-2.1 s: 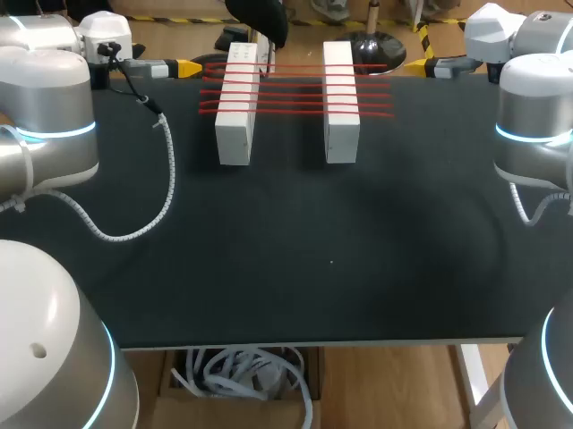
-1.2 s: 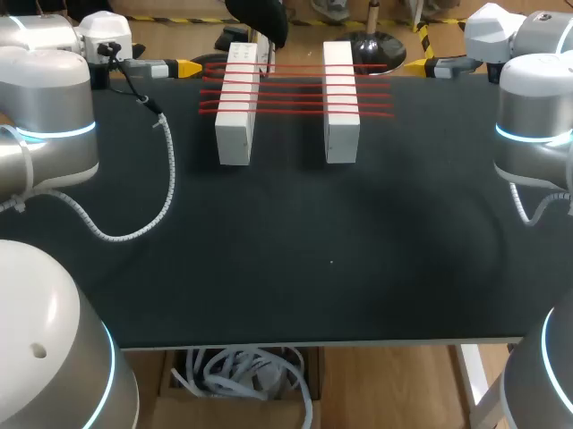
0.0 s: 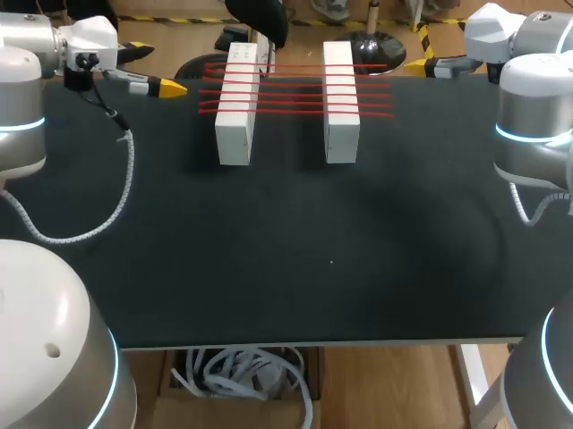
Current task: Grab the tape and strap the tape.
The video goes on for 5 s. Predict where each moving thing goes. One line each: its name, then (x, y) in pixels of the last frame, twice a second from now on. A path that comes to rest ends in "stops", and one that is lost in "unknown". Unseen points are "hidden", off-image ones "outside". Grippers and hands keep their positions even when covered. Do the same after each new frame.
robot's left gripper: (166, 67) (170, 60) (179, 66) (180, 77) (179, 93) (183, 101) (186, 104) (191, 104) (195, 106) (197, 110) (197, 111)

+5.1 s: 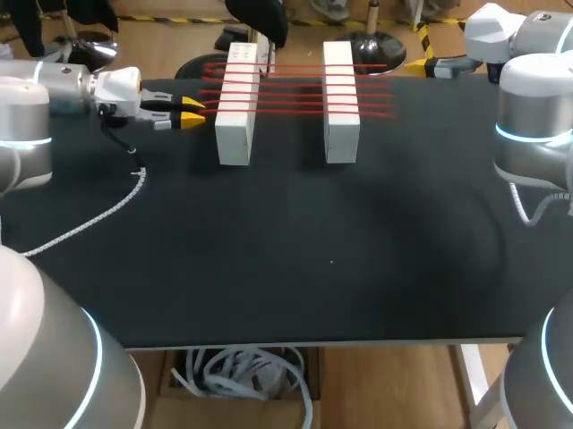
red twist-tie tape: (296, 112) (297, 113) (298, 113) (298, 113) (294, 112) (292, 112) (290, 113) (296, 95) (303, 78) (304, 73) (303, 71)
robot's left gripper: (197, 111) (197, 111) (200, 110) (195, 108) (195, 107) (190, 101) (191, 96) (186, 88) (184, 74) (192, 72) (191, 73)

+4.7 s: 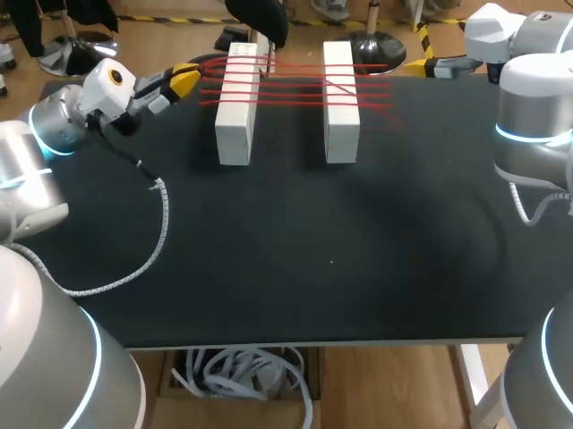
robot's right gripper: (435, 47) (435, 47) (440, 43) (451, 37) (454, 51) (443, 62) (430, 79) (409, 98) (395, 98) (389, 108) (390, 109)

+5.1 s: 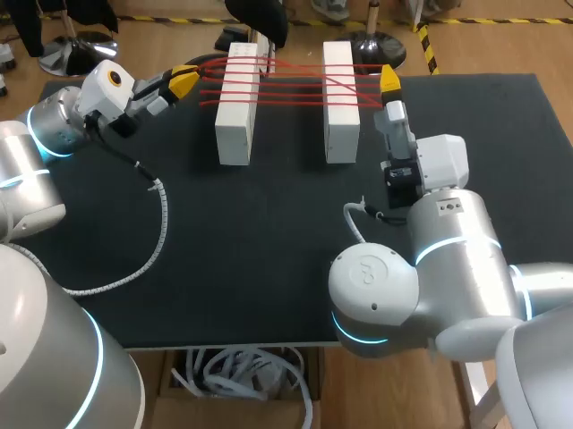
red twist-tie tape: (304, 72) (304, 72) (304, 72) (304, 71) (304, 70) (304, 70) (305, 69) (306, 67) (307, 66) (310, 62) (311, 62)
robot's right gripper: (391, 109) (394, 103) (385, 100) (385, 91) (389, 86) (391, 89) (390, 85) (387, 85) stops

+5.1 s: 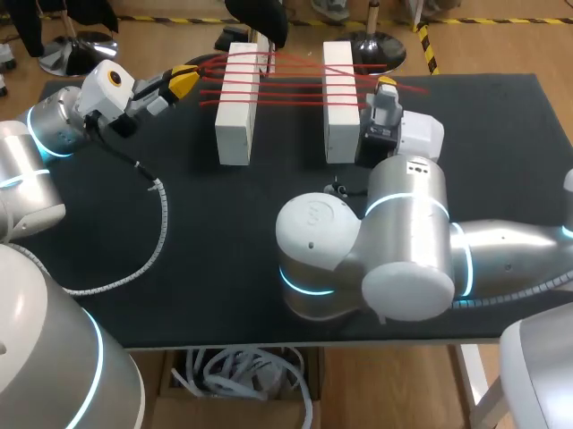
red twist-tie tape: (311, 63) (312, 59) (312, 57) (315, 54) (317, 52) (316, 51) (315, 55) (313, 58) (311, 72) (309, 92) (309, 98)
robot's left gripper: (191, 73) (196, 76) (195, 70) (200, 66) (203, 62) (204, 53) (201, 54) stops

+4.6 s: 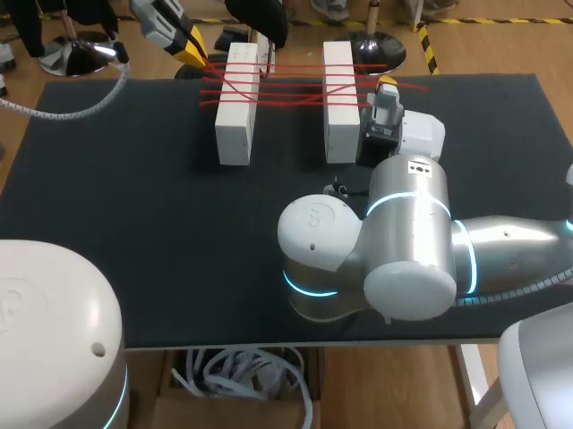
red twist-tie tape: (309, 97) (309, 98) (308, 100) (310, 99) (313, 94) (317, 90) (320, 84) (318, 84) (315, 83) stops
robot's right gripper: (385, 86) (386, 85) (383, 73) (377, 76) (378, 78) (378, 56) (383, 40) (377, 41) (376, 41) (377, 44) (383, 41)

